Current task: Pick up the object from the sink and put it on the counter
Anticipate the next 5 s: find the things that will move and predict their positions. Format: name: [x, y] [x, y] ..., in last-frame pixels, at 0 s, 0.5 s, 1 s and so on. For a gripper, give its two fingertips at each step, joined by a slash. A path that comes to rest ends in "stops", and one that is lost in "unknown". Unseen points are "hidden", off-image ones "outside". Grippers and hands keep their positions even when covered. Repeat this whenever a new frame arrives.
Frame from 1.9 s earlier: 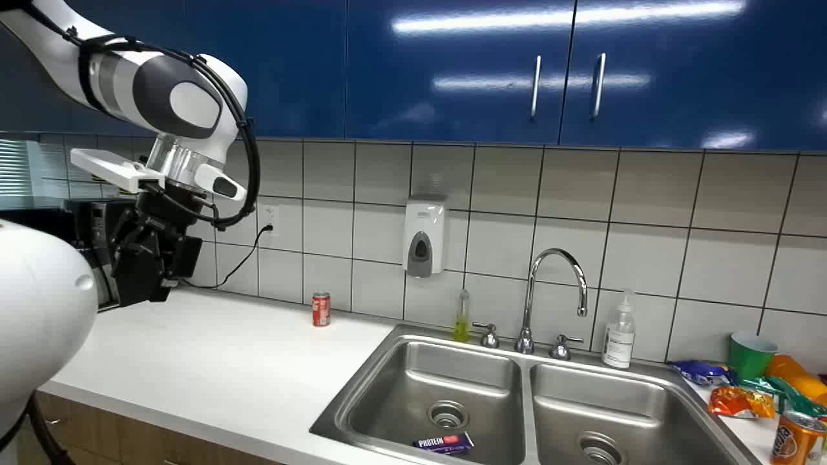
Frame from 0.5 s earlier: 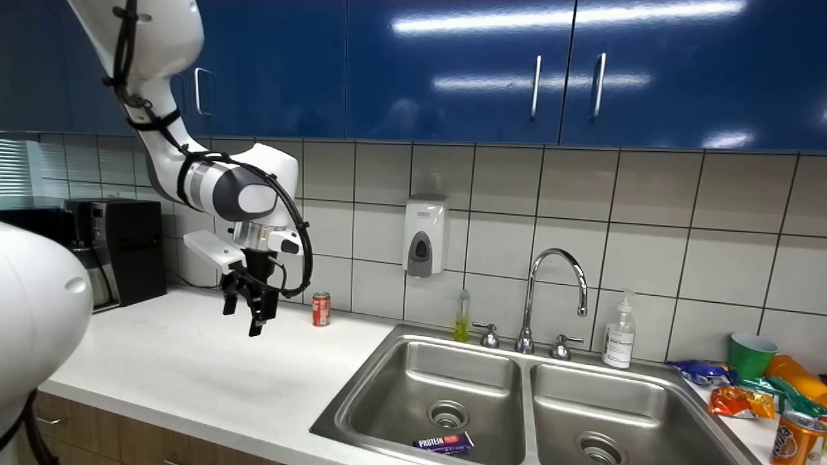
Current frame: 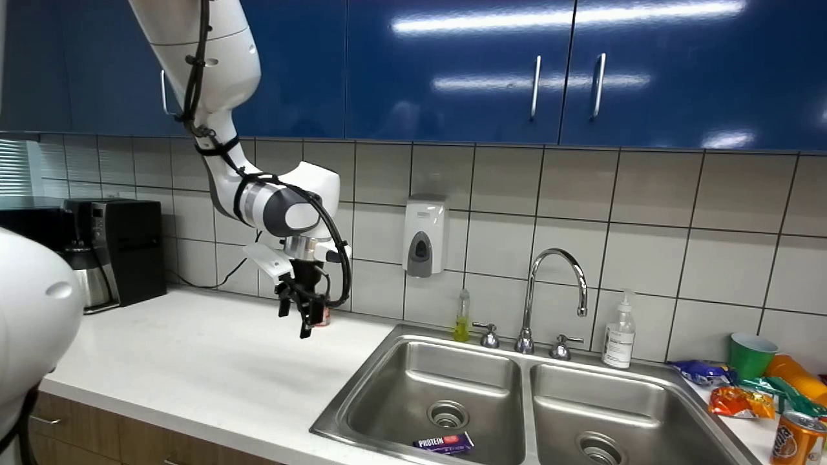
gripper: [305, 336]/[282, 317] [346, 343]/[326, 324] [363, 353]/[345, 333] [363, 355]/[347, 334] [363, 355]/[347, 334] [363, 355]/[347, 334] [384, 360]/[368, 338] [411, 378]/[395, 355] [417, 403]/[403, 378] [429, 419]/[416, 393] [430, 433]/[417, 406]

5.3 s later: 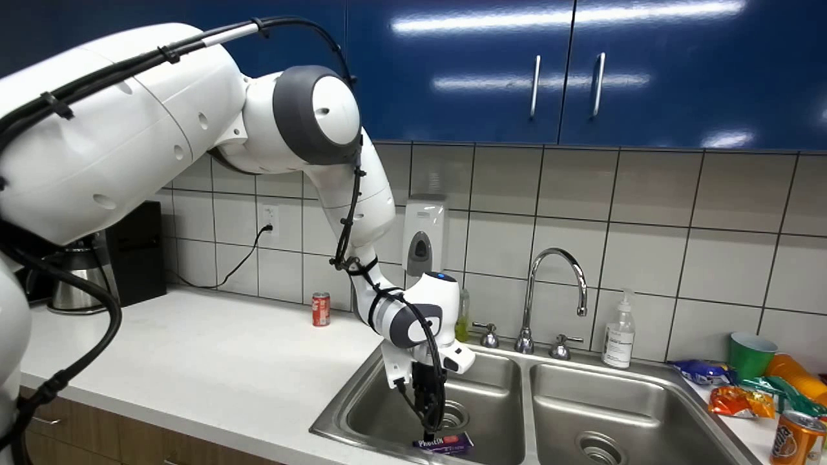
gripper: [430, 440]/[418, 413] [434, 449]/[422, 422] [435, 453]/[423, 426] [439, 456]/[427, 429] [440, 457]/[428, 430] [443, 457]/[431, 430] [446, 455]/[435, 429] [448, 455]/[437, 429] [448, 457]/[438, 435] [447, 453]/[442, 441] [446, 449]/[441, 437]

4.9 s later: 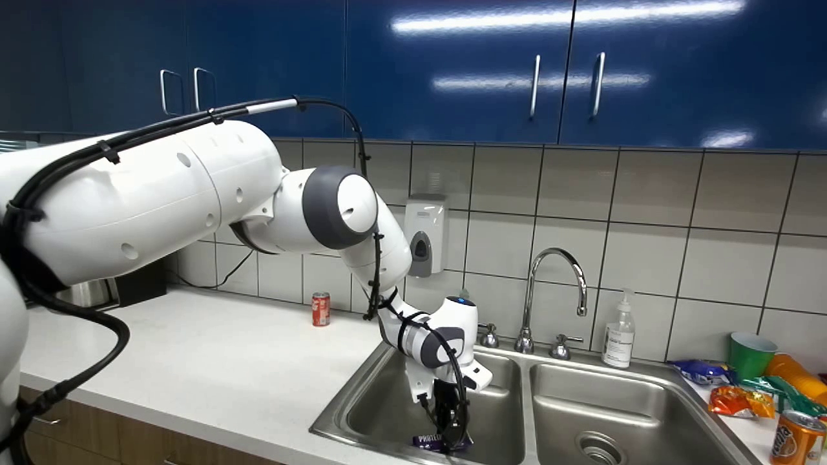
purple protein bar: [442, 440] [441, 425] [442, 406] [437, 392] [428, 375] [410, 367] [393, 360] [374, 356] [352, 358] [331, 359] [312, 363]
gripper: [446, 452]/[441, 440] [444, 434]/[439, 423] [446, 414]/[441, 403] [442, 401]/[437, 391] [432, 383]/[426, 374] [422, 372]/[414, 364] [406, 366]/[397, 358] [382, 360]/[372, 353] [361, 359]/[349, 354] [340, 364]/[328, 358] [321, 365]/[308, 360]

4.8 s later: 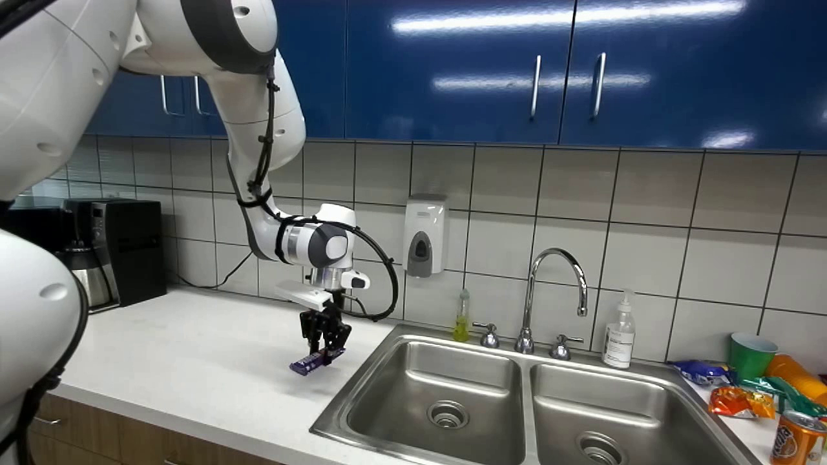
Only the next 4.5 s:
purple protein bar: [318, 360] [305, 366] [297, 375] [294, 381] [293, 385] stops
gripper: [328, 364]/[315, 359] [314, 370]/[301, 365] [308, 378]/[295, 373] [305, 383]/[291, 378] [304, 388]/[291, 382] [303, 392]/[288, 386] [311, 391]/[282, 379] [315, 380]/[285, 368] [316, 365]/[287, 354] [314, 364]/[286, 352]

